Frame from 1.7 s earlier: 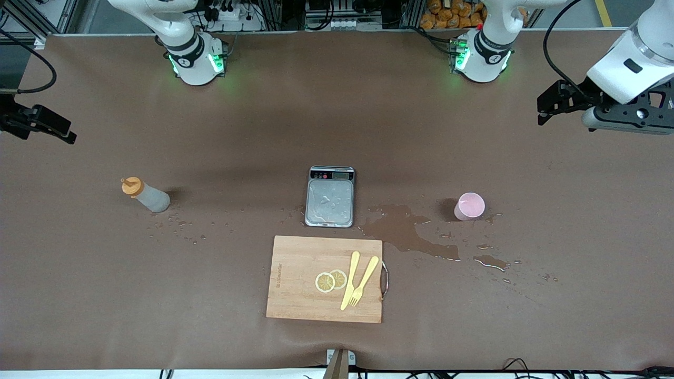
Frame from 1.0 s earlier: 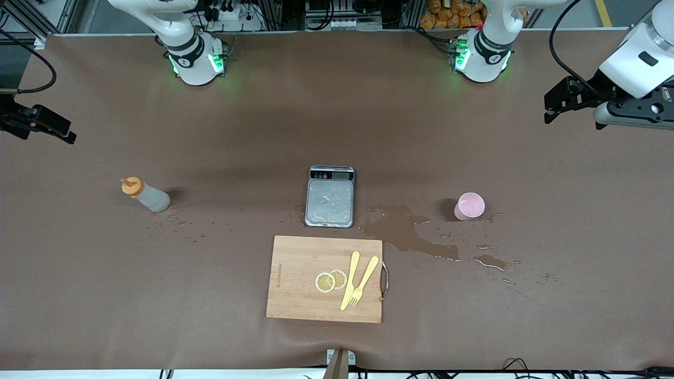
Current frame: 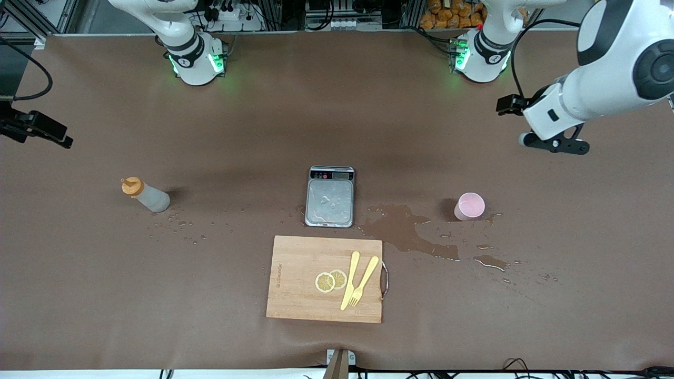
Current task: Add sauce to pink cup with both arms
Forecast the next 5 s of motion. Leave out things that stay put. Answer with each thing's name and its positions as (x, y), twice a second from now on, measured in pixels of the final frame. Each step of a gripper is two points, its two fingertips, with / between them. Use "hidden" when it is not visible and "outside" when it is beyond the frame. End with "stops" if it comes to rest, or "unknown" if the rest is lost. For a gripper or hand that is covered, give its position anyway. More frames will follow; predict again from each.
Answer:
pink cup: (470, 206) (470, 206) (470, 206) (470, 206) (470, 206) (470, 206) (470, 206) (468, 207) (463, 207) (459, 207) (454, 206)
robot's left gripper: (502, 112)/(538, 118) (489, 115)/(524, 122) (491, 132)/(525, 137) (495, 159)/(527, 162) (490, 181)/(521, 183) (480, 198)/(509, 201) (472, 207)/(501, 209) (472, 209)/(488, 210) (474, 214)/(475, 214) (487, 214)/(488, 214) (468, 207)/(469, 206)
robot's right gripper: (27, 139)/(70, 144) (17, 144)/(56, 153) (15, 150)/(50, 163) (16, 151)/(36, 174) (31, 141)/(39, 171) (46, 153)/(45, 183) (66, 160)/(61, 191) (90, 170)/(83, 198) (115, 176)/(109, 203) (129, 181)/(122, 207) (137, 186)/(130, 212)

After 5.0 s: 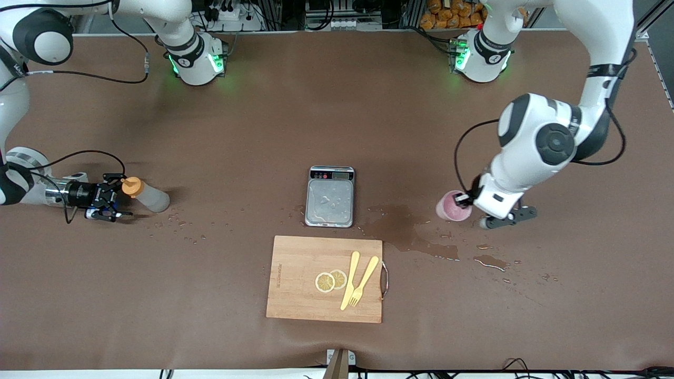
pink cup: (454, 206) (410, 205) (367, 204) (324, 203) stops
sauce bottle with orange cap: (147, 196) (147, 197) (147, 199) (146, 200) (150, 213) (156, 225) (172, 231) (194, 231) (218, 228) (240, 220) (263, 212)
robot's left gripper: (463, 206)/(464, 205) (389, 194)/(390, 193) (339, 193)/(340, 192) (333, 198)/(334, 198) (328, 203)/(342, 196) (321, 206)/(346, 193) (333, 209)/(360, 197) (355, 211)/(384, 200) (388, 208)/(420, 201) (428, 191)/(461, 189) (473, 169)/(509, 173)
robot's right gripper: (137, 186)/(131, 213) (145, 188)/(139, 215) (154, 190)/(151, 207) (151, 194)/(149, 208) (152, 207)/(149, 222) (163, 219)/(160, 235) (180, 224)/(177, 240) (197, 225)/(194, 241) (216, 221)/(213, 237) (239, 212)/(236, 227) (253, 204)/(250, 219)

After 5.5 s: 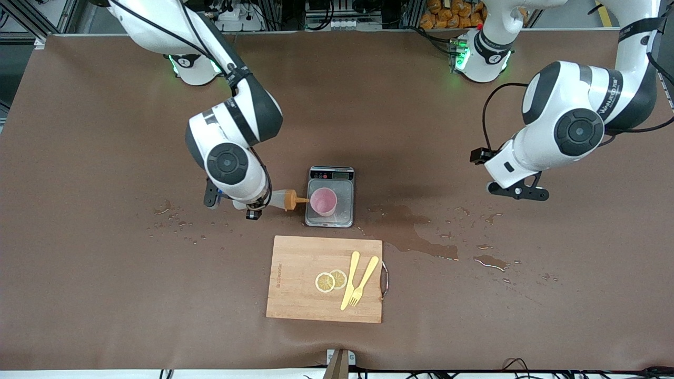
sauce bottle with orange cap: (274, 199) (268, 197) (269, 199) (267, 202) (265, 205) (253, 211) (231, 216) (189, 218) (155, 217) (141, 210) (144, 204)
robot's left gripper: (478, 162)/(512, 166) (486, 160)/(521, 164) (514, 159)/(552, 162) (542, 144)/(583, 147) (539, 135)/(582, 141) (536, 132)/(579, 136) (542, 131)/(586, 135) (541, 130)/(586, 136) (542, 129)/(587, 136) (547, 128)/(593, 134) (547, 128)/(592, 134)
robot's right gripper: (263, 192)/(260, 205) (256, 189)/(254, 202) (256, 191)/(253, 204) (258, 191)/(256, 203) (253, 197)/(250, 209) (248, 200)/(246, 212) (219, 207)/(216, 221) (185, 212)/(183, 226) (156, 210)/(155, 224) (141, 200)/(140, 213) (143, 194)/(143, 206)

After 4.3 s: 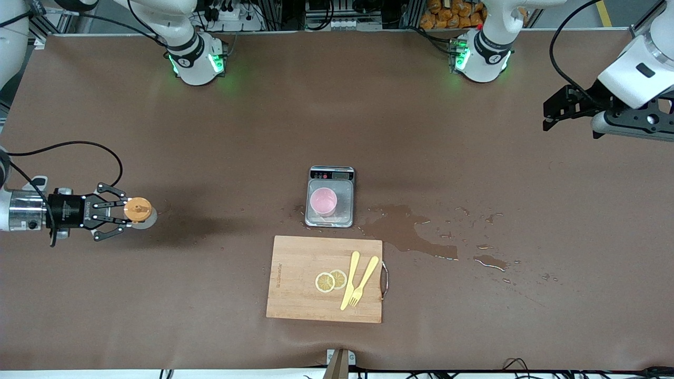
sauce bottle with orange cap: (140, 213) (143, 207) (145, 201) (147, 197) stops
robot's right gripper: (146, 206)/(145, 220) (139, 196)/(139, 209) (148, 193)/(147, 205) (153, 192)/(152, 203) (153, 192)/(153, 202) (151, 187)/(149, 209) (129, 191)/(126, 218) (91, 191)/(89, 218) (92, 199)/(100, 224) (95, 193)/(110, 216) (82, 156)/(111, 175)

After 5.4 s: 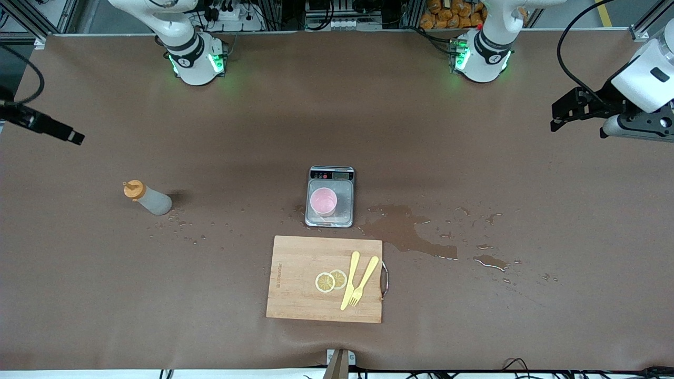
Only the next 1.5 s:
robot's right gripper: (50, 128)/(83, 142) (49, 119)/(83, 131) (37, 133)/(73, 144) (33, 134)/(69, 145)

